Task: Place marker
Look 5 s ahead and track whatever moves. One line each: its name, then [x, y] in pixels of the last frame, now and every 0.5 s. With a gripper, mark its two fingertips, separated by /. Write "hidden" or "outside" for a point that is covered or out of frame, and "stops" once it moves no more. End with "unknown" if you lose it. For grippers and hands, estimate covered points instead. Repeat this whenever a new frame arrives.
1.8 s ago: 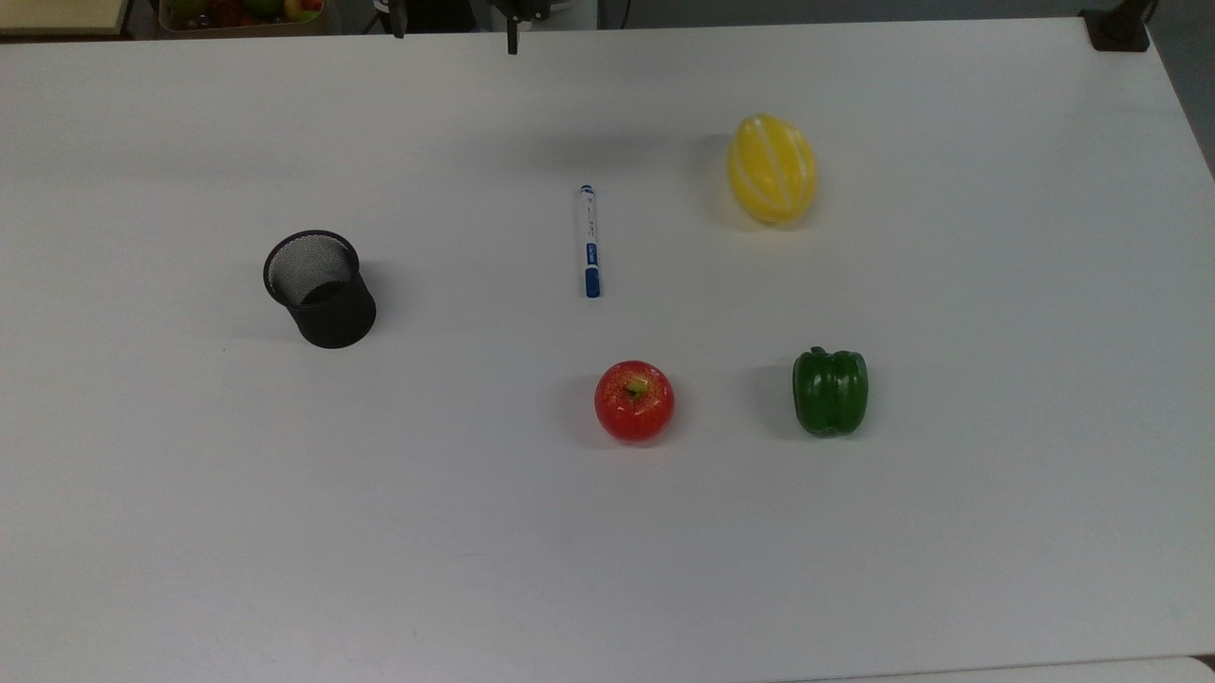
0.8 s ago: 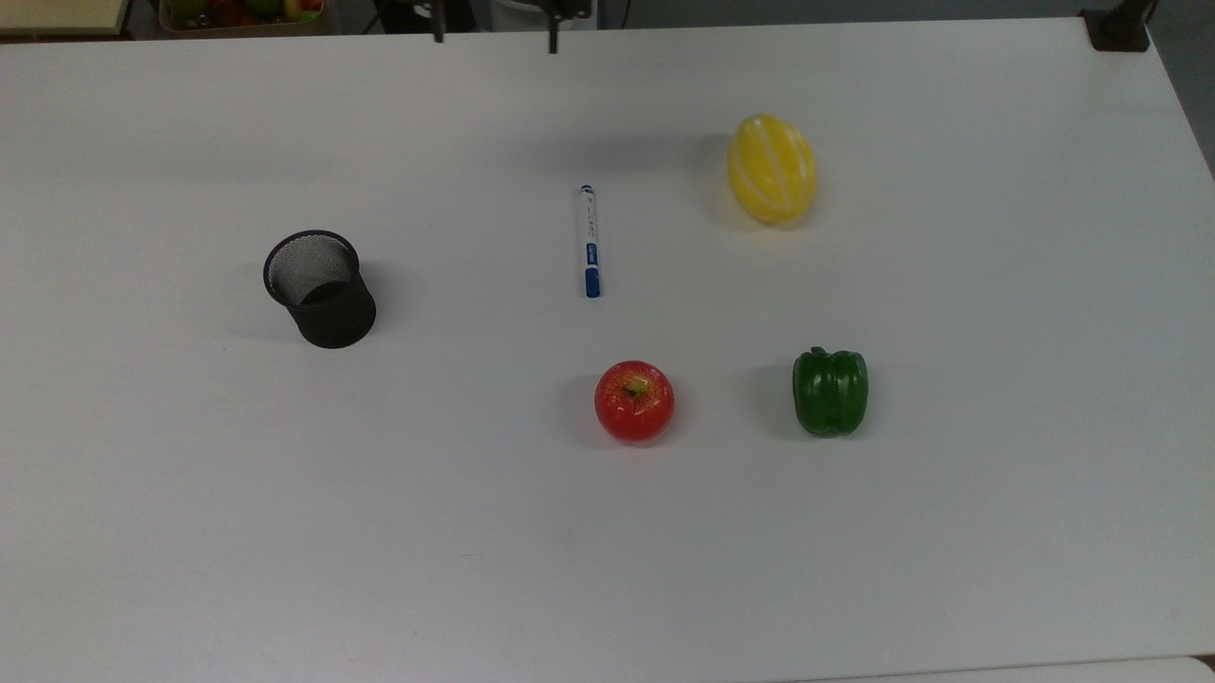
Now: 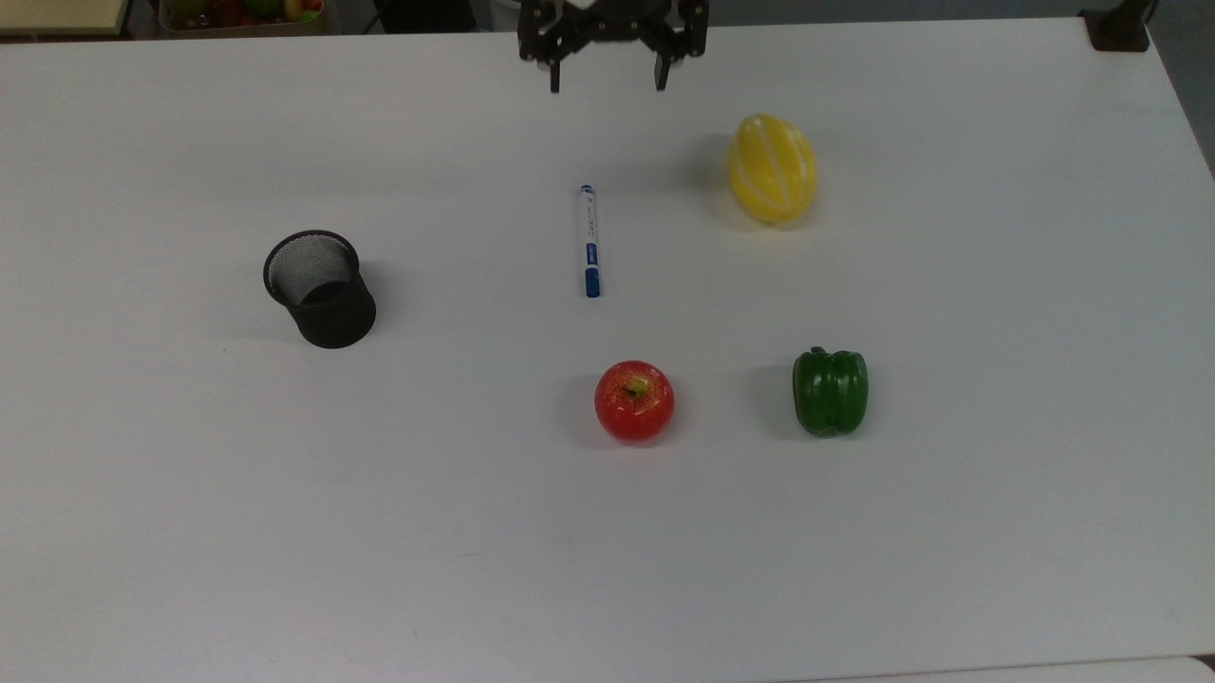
white marker with blue cap: [590, 241] [590, 241] [590, 241] [590, 241] [590, 241] [581, 241] [583, 241] [578, 209] [570, 140] [506, 122] [382, 118]
black two-finger gripper: [554, 91]/[661, 89] [559, 163]/[653, 160] [556, 213]/[642, 211] [549, 242]/[630, 241] [553, 258]/[616, 258] [571, 266]/[596, 266] [573, 267]/[592, 267] [567, 234]/[589, 234] [556, 165]/[582, 166] [493, 145]/[519, 147] [364, 139]/[393, 142]

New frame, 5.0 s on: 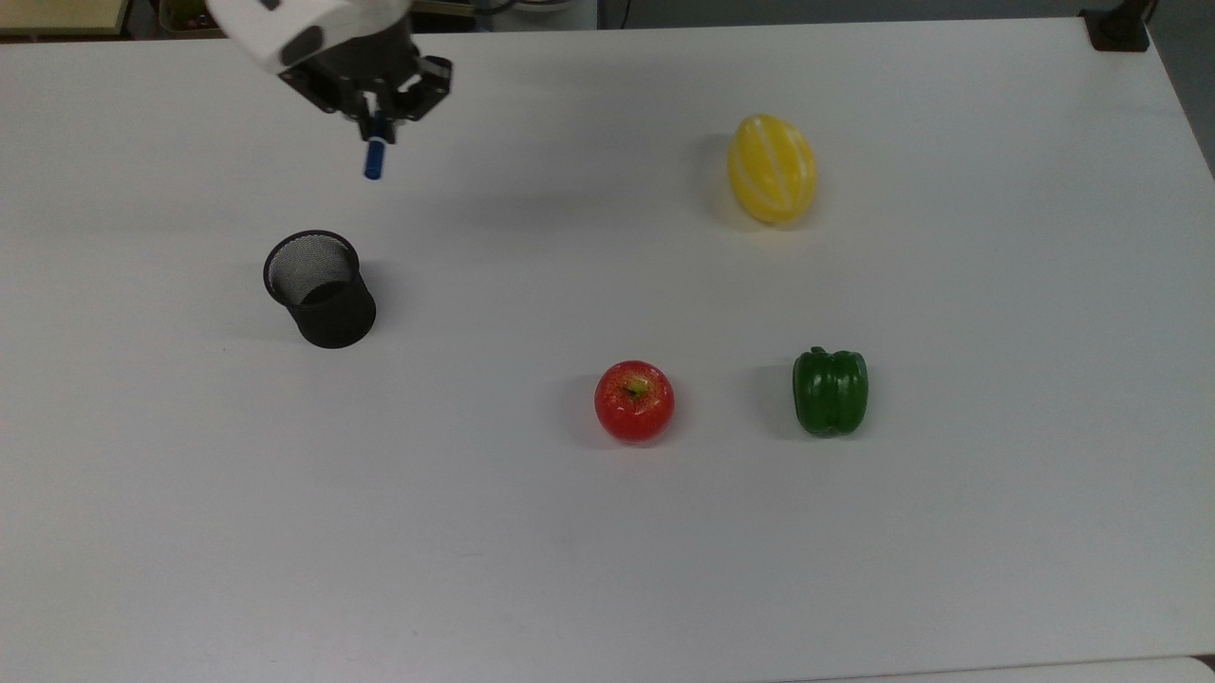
white marker with blue cap: [382, 118] [315, 137] [267, 191] [270, 239] [295, 266] [306, 273] [308, 275] [308, 282] stops
black two-finger gripper: [364, 139]/[393, 142] [295, 154]/[324, 160] [240, 211]/[269, 218] [239, 257]/[266, 264] [263, 282]/[288, 290] [274, 289]/[299, 297] [276, 290]/[304, 299] [265, 284]/[318, 299] [244, 272]/[339, 292] [279, 280]/[387, 298] [365, 263]/[476, 273]

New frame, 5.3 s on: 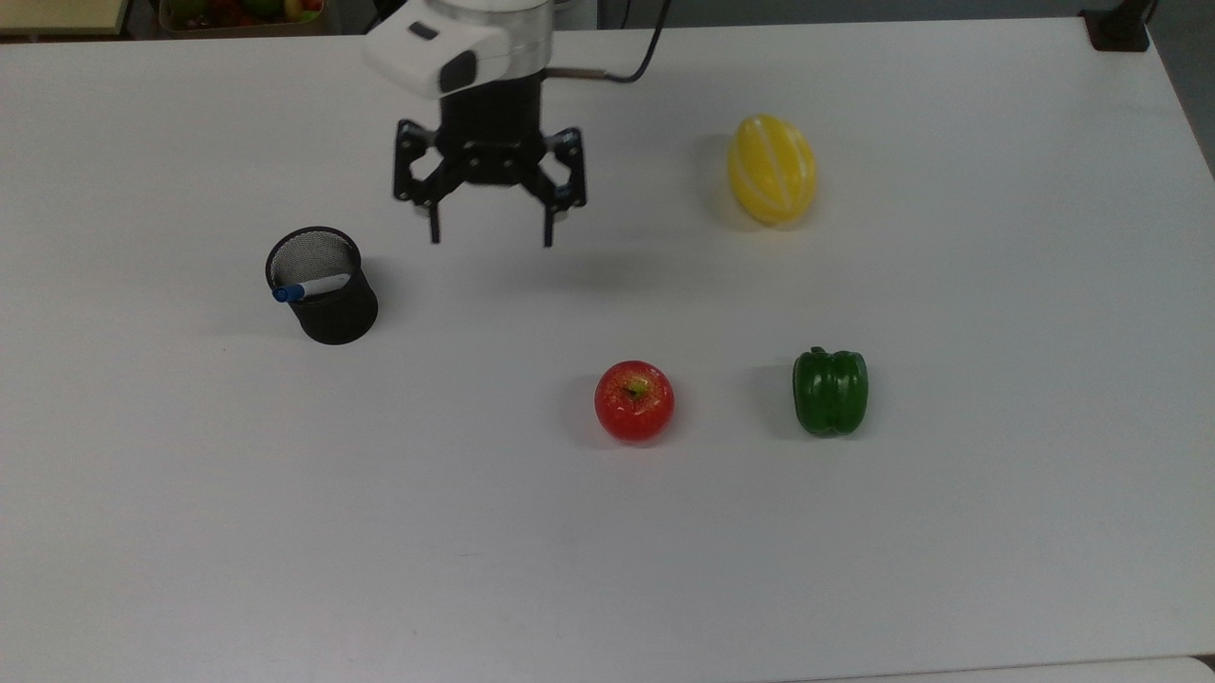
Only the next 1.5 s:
black two-finger gripper: [435, 241]/[547, 245] [481, 100]/[593, 102] [426, 8]/[538, 17] [416, 16]/[530, 27]

